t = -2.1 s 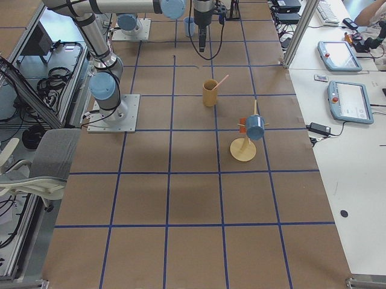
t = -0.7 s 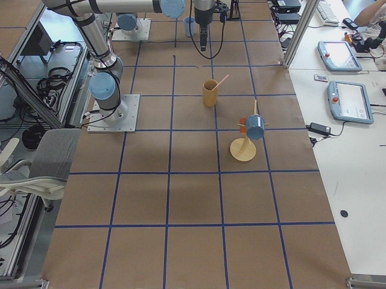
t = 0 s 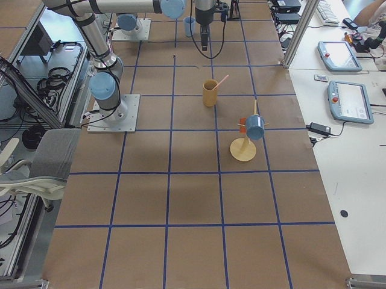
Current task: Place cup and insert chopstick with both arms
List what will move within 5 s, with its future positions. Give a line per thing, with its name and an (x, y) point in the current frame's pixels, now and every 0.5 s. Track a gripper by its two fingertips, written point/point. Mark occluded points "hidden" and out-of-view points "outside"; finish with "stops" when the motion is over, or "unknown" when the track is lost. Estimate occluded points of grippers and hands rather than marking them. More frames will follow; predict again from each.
light blue cup: (189, 27) hidden hidden hidden hidden (189, 27) (189, 26) hidden hidden (220, 53) (220, 55)
pink chopstick: (217, 85) (217, 85) (217, 85) (217, 85) (217, 85) (217, 85) (217, 85) (218, 81) (219, 76) (222, 67) (224, 57)
right gripper: (204, 51)/(204, 47) (210, 59)/(210, 56) (216, 68)/(216, 64) (221, 76)/(221, 72) (222, 78)/(222, 75) (223, 80)/(223, 78) (224, 79)/(224, 77) (224, 75)/(224, 73) (226, 69)/(226, 67) (228, 58)/(228, 56) (231, 46)/(231, 44)
left gripper: outside outside outside outside outside (191, 20)/(194, 20) (192, 20)/(195, 20) (198, 25)/(201, 25) (206, 32)/(209, 32) (216, 42)/(219, 42) (220, 46)/(225, 47)

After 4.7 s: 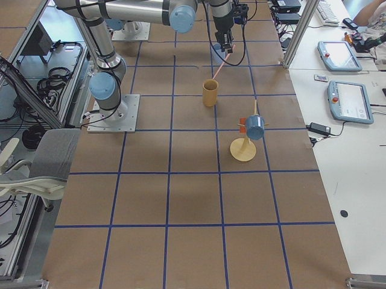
pink chopstick: (223, 63) (226, 51) (227, 43) (227, 38) (226, 38) (225, 46) (223, 53) (222, 58) stops
right gripper: (230, 53)/(230, 51) (231, 40)/(231, 39) (232, 30)/(232, 29) (231, 26)/(231, 24) (230, 25)/(230, 23) (228, 28)/(228, 25) (227, 31)/(227, 28) (224, 36)/(223, 32) (216, 43)/(215, 39) (207, 50)/(207, 46) (201, 55)/(201, 51)

